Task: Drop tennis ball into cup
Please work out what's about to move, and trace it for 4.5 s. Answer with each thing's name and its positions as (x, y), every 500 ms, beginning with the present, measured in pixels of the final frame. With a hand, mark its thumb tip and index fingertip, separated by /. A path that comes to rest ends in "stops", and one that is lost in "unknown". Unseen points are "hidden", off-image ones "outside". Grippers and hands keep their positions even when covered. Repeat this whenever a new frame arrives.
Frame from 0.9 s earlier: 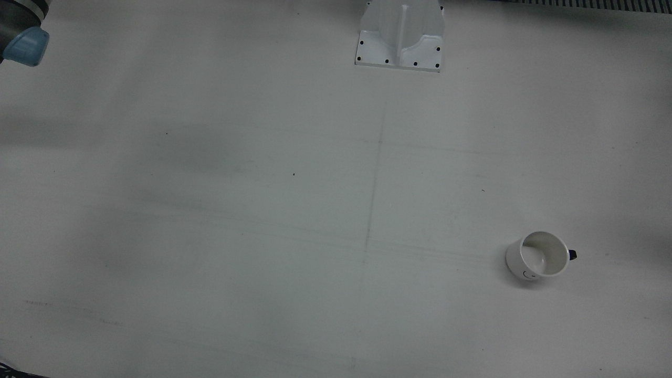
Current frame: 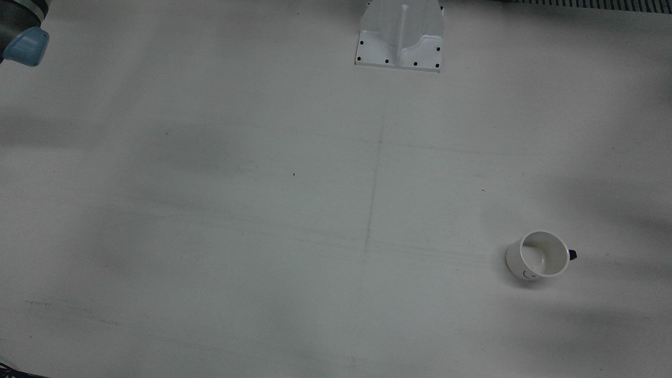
yellow tennis ball: hidden hidden (627, 218) (604, 225) (579, 233) (580, 234) (573, 240) (549, 253) (536, 260) (536, 260)
white and black robot hand: outside outside (598, 203)/(571, 230) (576, 209)/(550, 236) (551, 216)/(526, 243) (554, 216)/(535, 244) (570, 221)/(558, 269) (609, 233)/(607, 340) (630, 239)/(633, 377) outside

